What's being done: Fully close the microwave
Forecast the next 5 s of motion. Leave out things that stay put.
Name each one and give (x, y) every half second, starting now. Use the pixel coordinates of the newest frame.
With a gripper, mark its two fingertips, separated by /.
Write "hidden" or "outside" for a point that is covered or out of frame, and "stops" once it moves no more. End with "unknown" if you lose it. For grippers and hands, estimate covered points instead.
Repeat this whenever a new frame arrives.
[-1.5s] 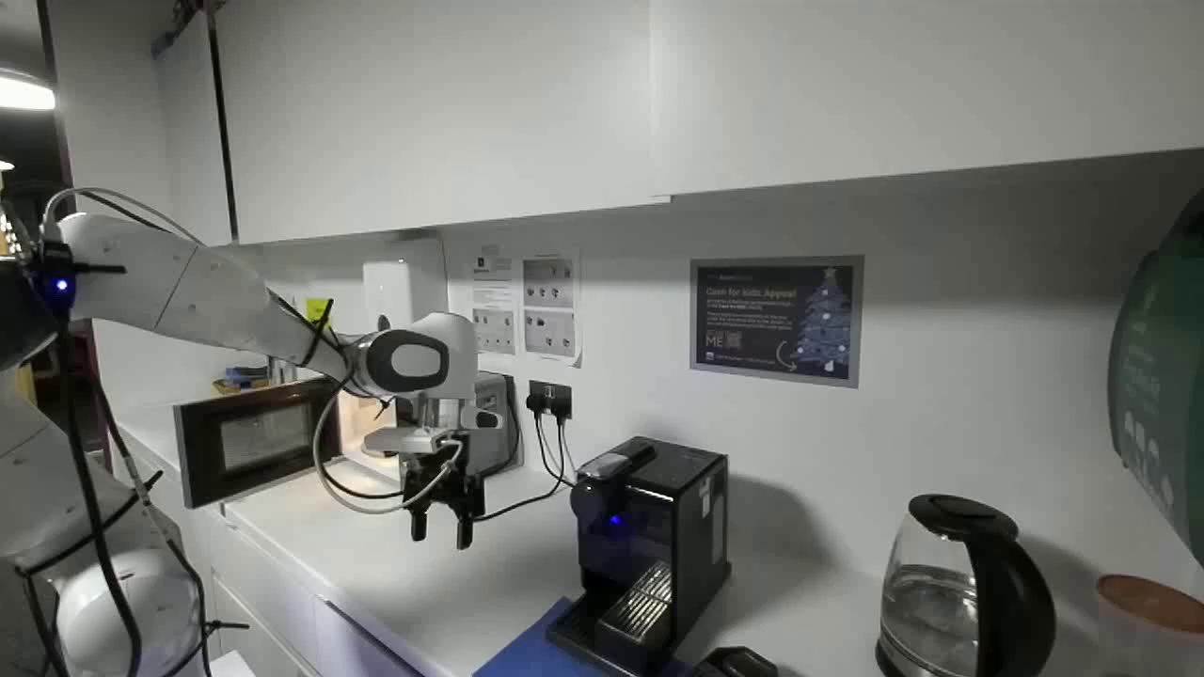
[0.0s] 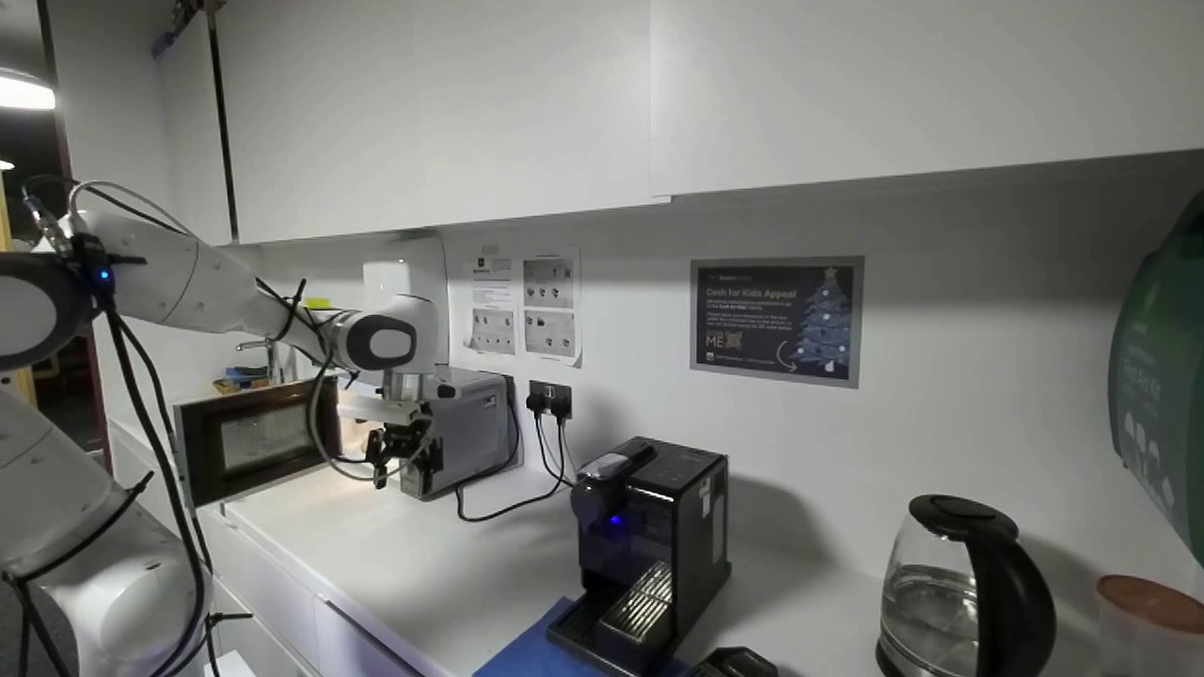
gripper: (425, 496)/(385, 489) (408, 466)/(369, 461) (387, 450)/(345, 448) (354, 443)/(312, 438) (320, 442)/(278, 434) (283, 430)/(240, 423) (277, 434)/(234, 427) (277, 434)/(234, 427) (281, 431)/(238, 429) (284, 403)/(242, 409) (289, 380)/(251, 392)

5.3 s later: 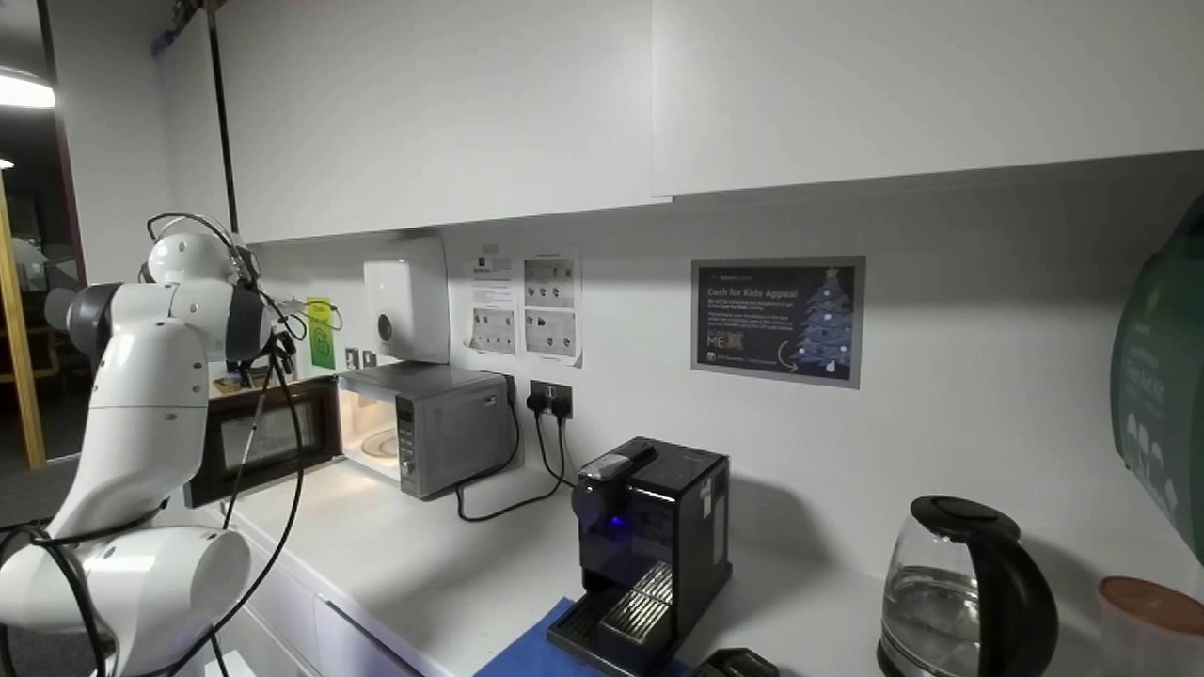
microwave door: (260, 440) (260, 440) (260, 440) (260, 440) (260, 440) (260, 440) (262, 441) (264, 442) (270, 443) (277, 444) (286, 444)
gripper: (291, 375)/(256, 389) (295, 370)/(265, 386) (294, 363)/(265, 379) (276, 358)/(245, 373) (255, 369)/(221, 379) (260, 395)/(225, 403) (260, 405)/(225, 411) (258, 404)/(222, 408) (259, 405)/(221, 408) stops

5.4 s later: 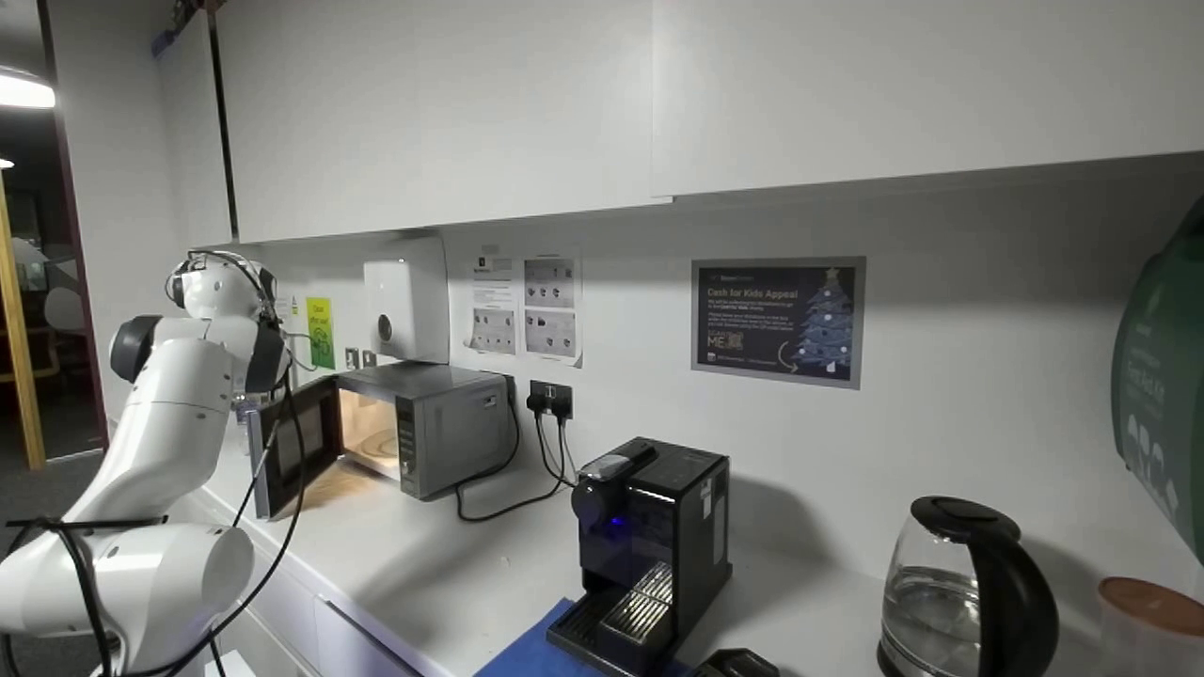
microwave door: (293, 444) (302, 444) (312, 444) (322, 444) (333, 442) stops
gripper: (270, 409)/(225, 412) (276, 413)/(232, 418) (285, 414)/(242, 421) (299, 417)/(257, 427) (316, 416)/(280, 431) (321, 415)/(296, 429) (323, 417)/(304, 432) (338, 413)/(324, 430) (349, 391)/(339, 414) (344, 388)/(330, 409) (326, 370)/(301, 386)

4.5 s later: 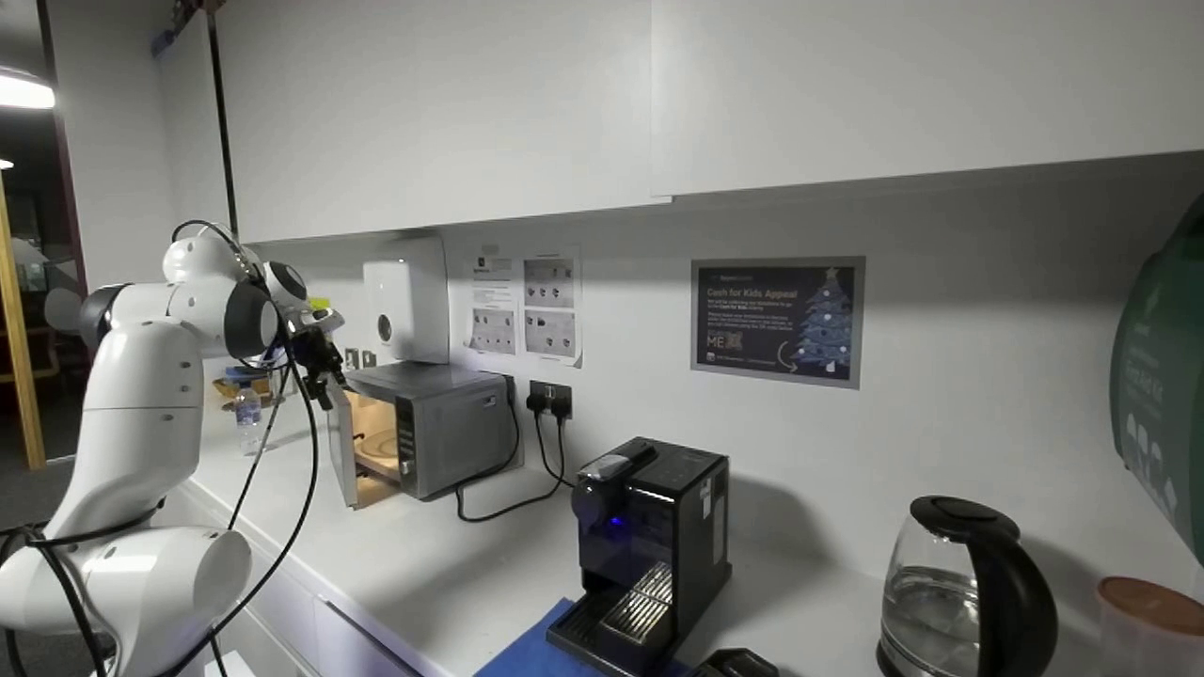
gripper: (345, 388)/(331, 410) (327, 371)/(302, 387) (314, 378)/(282, 387) (287, 394)/(248, 398) (237, 409)/(191, 405) (199, 407)/(148, 399) (181, 399)/(124, 395) (178, 395)/(120, 394) (185, 402)/(130, 404) (177, 410)/(134, 418) (172, 420)/(144, 435)

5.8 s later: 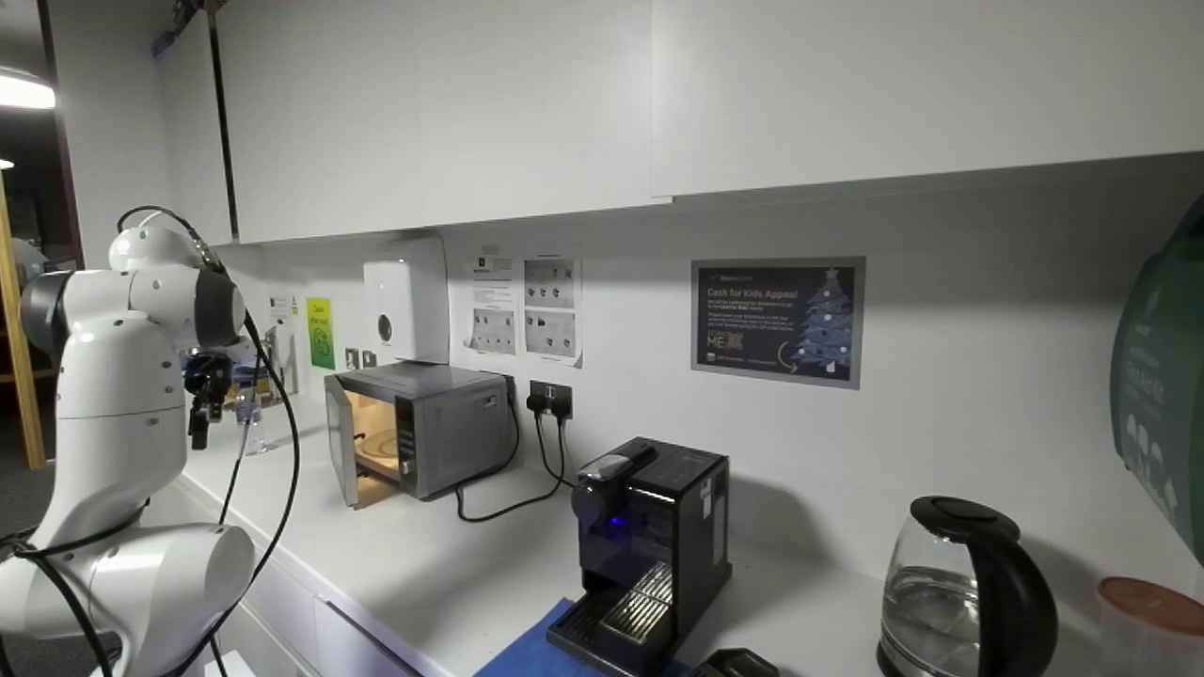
gripper: (217, 424)/(202, 449) (259, 422)/(240, 434) (276, 419)/(249, 423) (280, 423)/(257, 430) (303, 422)/(288, 432) (314, 417)/(297, 421) (329, 419)/(312, 424) (349, 420)/(333, 428) (378, 411)/(364, 420) (387, 410)/(373, 419) (386, 407)/(374, 416)

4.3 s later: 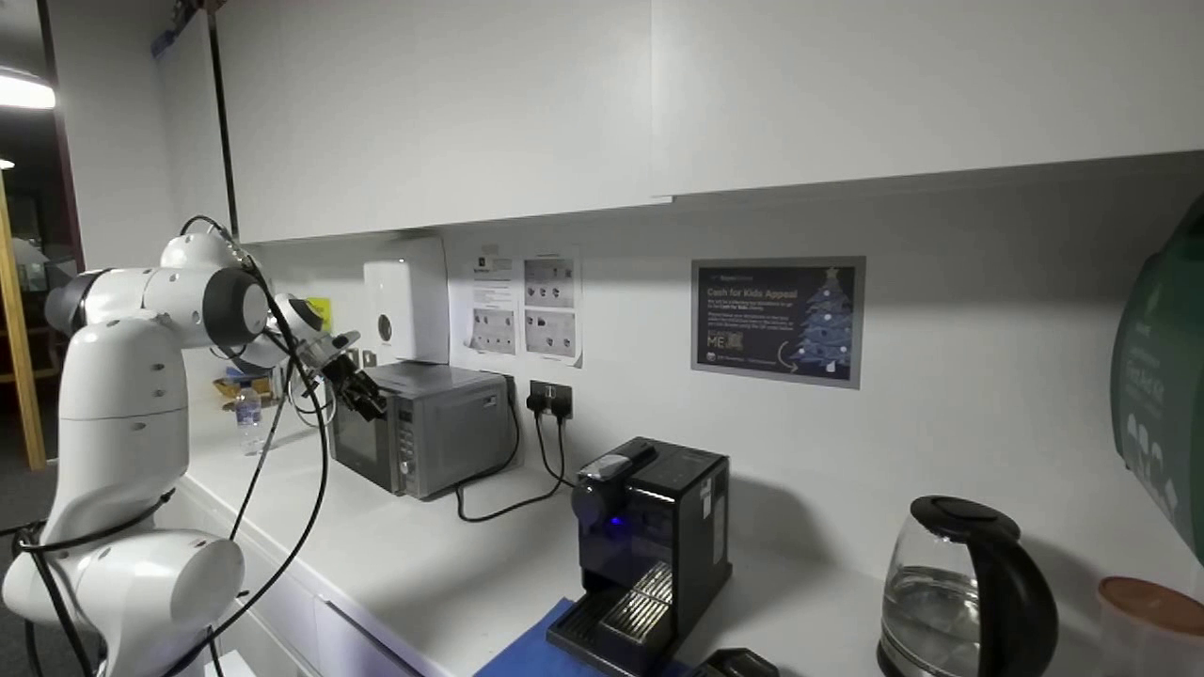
gripper: (387, 410)/(373, 419) (386, 409)/(373, 418) (388, 404)/(376, 413) (391, 403)/(379, 413) (402, 402)/(391, 412) (399, 400)/(387, 411) (361, 401)/(340, 409) (319, 396)/(290, 403) (294, 376)/(260, 387) (279, 350)/(246, 366) (283, 330)/(253, 347)

